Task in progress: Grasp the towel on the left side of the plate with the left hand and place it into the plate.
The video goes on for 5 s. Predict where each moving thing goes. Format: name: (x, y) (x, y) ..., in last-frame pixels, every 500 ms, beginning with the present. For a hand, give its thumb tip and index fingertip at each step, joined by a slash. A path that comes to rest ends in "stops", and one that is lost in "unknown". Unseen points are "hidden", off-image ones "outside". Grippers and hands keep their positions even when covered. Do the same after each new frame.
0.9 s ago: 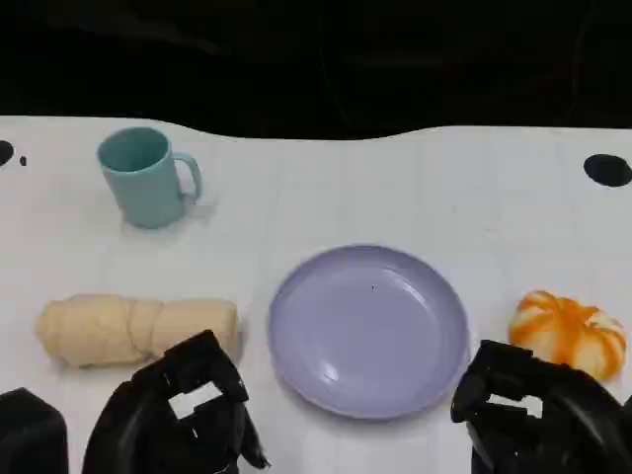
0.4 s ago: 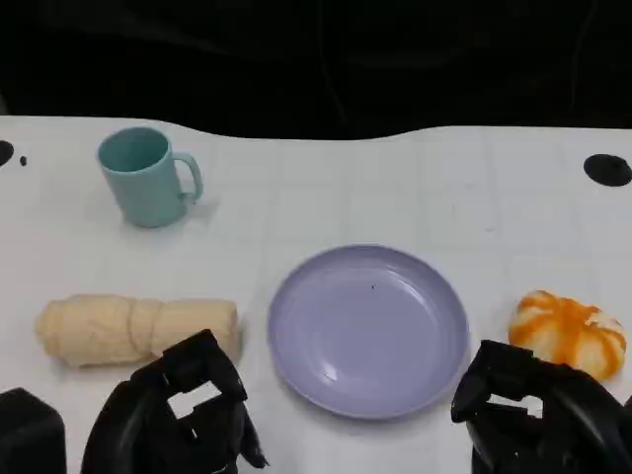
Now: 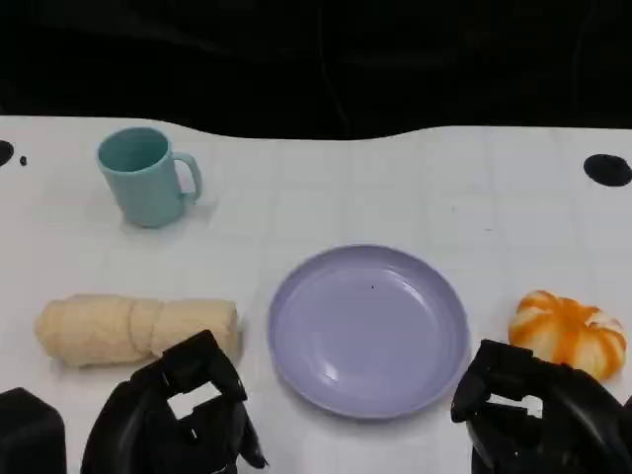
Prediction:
rolled beige towel: (138, 331) (138, 331) (138, 331) (138, 331) (138, 331) (137, 328) (136, 322) (206, 289) (309, 264) (337, 292) (355, 317)
left robot hand: (264, 465)/(244, 398) (227, 375)/(247, 353) (197, 393)/(202, 283) (164, 379)/(183, 263) (151, 367)/(178, 273) (152, 358)/(180, 287) (161, 350)/(182, 286) (227, 319)/(247, 251) (321, 297)/(345, 226) (349, 321)/(377, 254) (367, 338)/(402, 253)
right robot hand: (480, 468)/(457, 419) (478, 468)/(455, 419) (477, 467)/(454, 418) (477, 467)/(454, 417) (474, 470)/(450, 423) (472, 472)/(449, 426) (471, 472)/(448, 426) (471, 472)/(447, 427) stops

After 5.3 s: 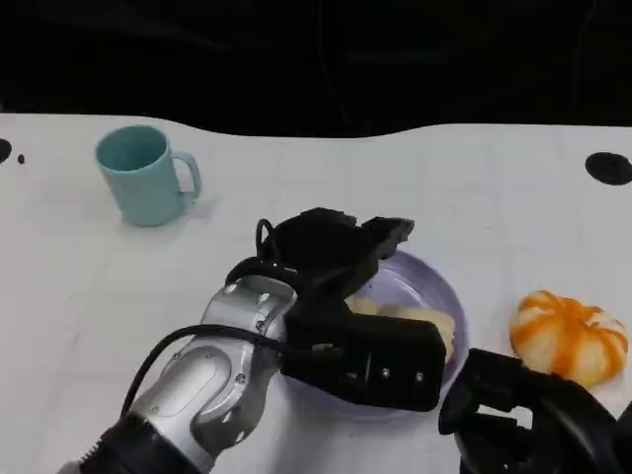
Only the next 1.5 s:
left robot hand: (367, 341)/(412, 226) (332, 324)/(370, 237) (274, 357)/(300, 328) (214, 403)/(236, 393)

